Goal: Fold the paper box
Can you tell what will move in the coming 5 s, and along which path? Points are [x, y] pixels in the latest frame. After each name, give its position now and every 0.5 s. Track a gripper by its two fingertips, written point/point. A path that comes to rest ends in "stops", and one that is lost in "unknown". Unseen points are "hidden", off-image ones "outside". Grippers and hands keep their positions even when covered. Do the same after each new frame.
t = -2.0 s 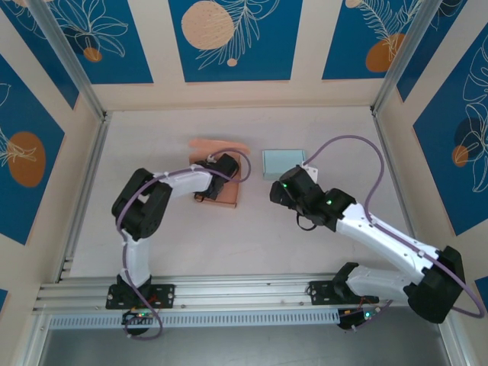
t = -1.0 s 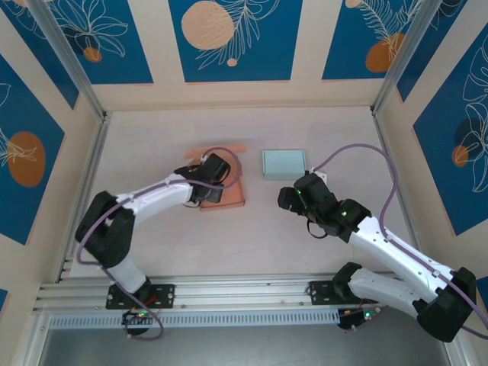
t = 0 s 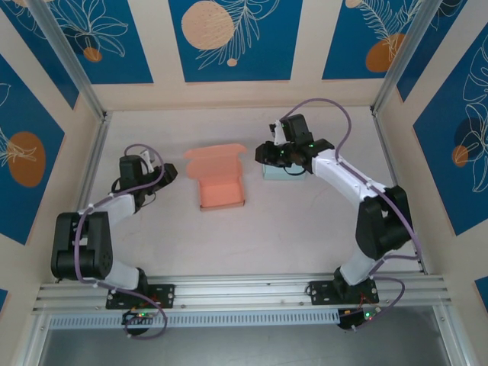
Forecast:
salmon paper box: [218, 176] [219, 176] [220, 176] [221, 176] [222, 176] [223, 176] [220, 174] [219, 178] [221, 181] [223, 185] [226, 189]
robot's left gripper: [168, 173]/[175, 169] [179, 172]/[185, 169] [177, 172]/[185, 169] [180, 171]/[195, 175] [188, 173]/[200, 176] [191, 171]/[198, 173] [197, 168]/[198, 168] [197, 171]/[198, 171] [200, 174]/[201, 174] [204, 178]/[205, 177] [211, 178]/[212, 177]
robot's right gripper: [256, 156]/[262, 157] [232, 161]/[239, 161] [230, 166]/[238, 165] [239, 159]/[248, 157] [239, 164]/[249, 161] [239, 163]/[243, 162] [238, 162]/[239, 162] [237, 168]/[238, 168] [240, 170]/[240, 169] [242, 172]/[242, 172] [246, 173]/[247, 173]

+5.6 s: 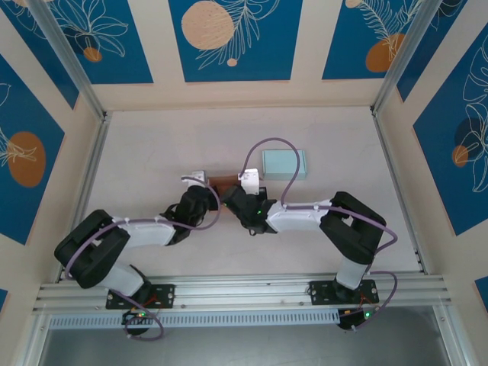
salmon paper box: [228, 193] [226, 201] [224, 206] [224, 207] [223, 207] [222, 209] [219, 211] [218, 212] [216, 210] [215, 211] [212, 212]
robot's left gripper: [213, 188]/[215, 187] [210, 203]/[222, 206] [196, 211]/[216, 220] [176, 183]/[201, 189] [200, 183]/[217, 189] [204, 191]/[218, 196] [206, 191]/[220, 196] [205, 193]/[219, 197] [201, 192]/[215, 193] [200, 189]/[216, 190] [200, 191]/[219, 194]
robot's right gripper: [250, 186]/[251, 186] [249, 197]/[249, 197] [244, 200]/[245, 200] [243, 202]/[243, 202] [239, 211]/[246, 210] [233, 218]/[252, 214] [225, 222]/[251, 216] [219, 228]/[248, 219] [244, 216]/[272, 217] [235, 205]/[256, 207] [231, 212]/[247, 214]

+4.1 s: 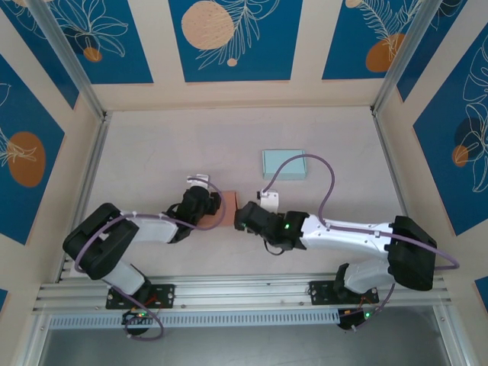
robot's left gripper: [200, 191]/[215, 193] [200, 189]/[216, 190] [197, 190]/[217, 192] [177, 206]/[191, 202] [190, 203]/[198, 199] [191, 199]/[200, 194] [182, 193]/[192, 188] [170, 188]/[180, 182] [160, 186]/[171, 179] [156, 214]/[166, 205] [159, 204]/[169, 197]
robot's right gripper: [243, 214]/[270, 216] [233, 207]/[254, 209] [230, 212]/[246, 214] [219, 211]/[240, 205] [206, 231]/[217, 214] [208, 232]/[214, 214] [207, 224]/[210, 216] [208, 213]/[209, 212] [206, 194]/[206, 193] [205, 201]/[205, 201] [202, 209]/[208, 198]

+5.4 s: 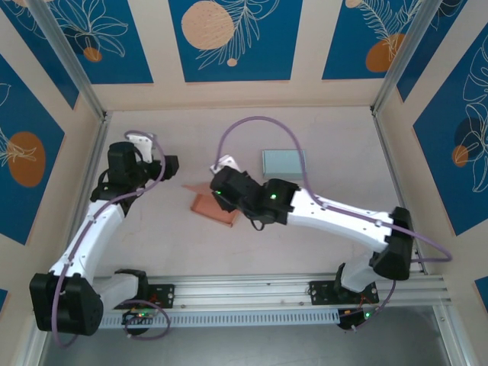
salmon paper box: [217, 204] [215, 203] [214, 203] [216, 201] [223, 194] [236, 176] [237, 178] [236, 179] [235, 178] [228, 178] [225, 177]
robot's left gripper: [153, 157]/[174, 158] [181, 183]/[197, 198] [186, 186]/[197, 195] [193, 179]/[202, 185] [202, 176]/[204, 177] [209, 178]/[209, 178] [208, 173]/[209, 174] [209, 172]/[210, 173] [211, 171]/[211, 171] [212, 171]/[212, 171] [206, 177]/[206, 177]
robot's right gripper: [221, 190]/[236, 180] [234, 211]/[256, 201] [231, 210]/[249, 201] [236, 204]/[247, 201] [244, 204]/[251, 202] [244, 195]/[250, 194] [261, 175]/[275, 171] [257, 173]/[268, 169] [252, 169]/[255, 169] [250, 171]/[250, 170] [242, 169]/[243, 168]

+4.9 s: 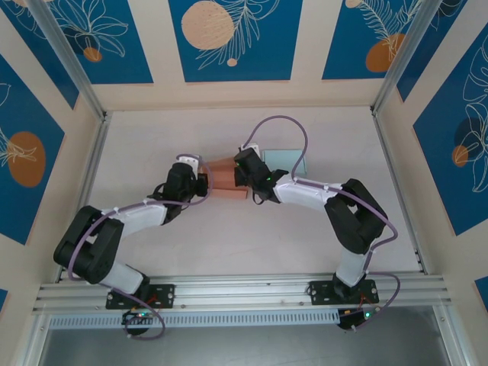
salmon paper box: [225, 178] [223, 177] [222, 176] [220, 184] [210, 190] [201, 196] [194, 202] stops
robot's left gripper: [206, 177]/[206, 177] [204, 177]/[204, 177] [202, 175]/[202, 175] [201, 178]/[203, 178] [197, 195]/[213, 196] [182, 193]/[199, 194] [174, 160]/[189, 161] [192, 186]/[200, 186] [194, 192]/[200, 192] stops
robot's right gripper: [243, 169]/[243, 169] [239, 166]/[239, 166] [234, 165]/[234, 165] [237, 179]/[238, 179] [222, 189]/[223, 189] [219, 189]/[220, 189] [216, 192]/[216, 191] [215, 204]/[220, 201] [208, 218]/[223, 207] [209, 226]/[231, 212] [221, 205]/[247, 202]

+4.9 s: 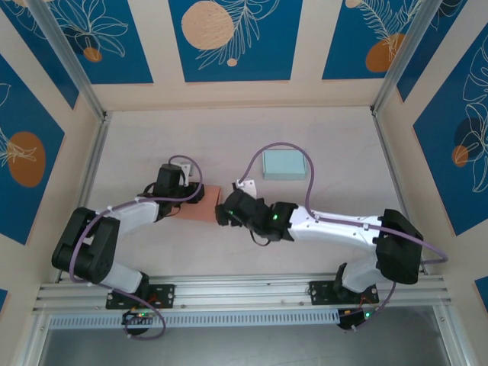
salmon paper box: [196, 204] [195, 204] [194, 207] [193, 206] [193, 207] [198, 207] [212, 205] [222, 204] stops
robot's left gripper: [196, 189]/[202, 189] [195, 189]/[202, 189] [175, 187]/[194, 187] [174, 194]/[191, 194] [178, 194]/[193, 194] [169, 197]/[186, 197] [196, 204]/[209, 203] [198, 205]/[211, 203] [201, 203]/[211, 202] [202, 201]/[210, 200] [201, 199]/[210, 198]
robot's right gripper: [222, 209]/[248, 204] [208, 204]/[233, 202] [209, 215]/[229, 212] [206, 220]/[224, 216] [204, 223]/[221, 220] [206, 224]/[222, 221] [229, 206]/[245, 205] [236, 212]/[252, 210] [234, 219]/[249, 217] [231, 221]/[243, 221] [230, 221]/[241, 222]

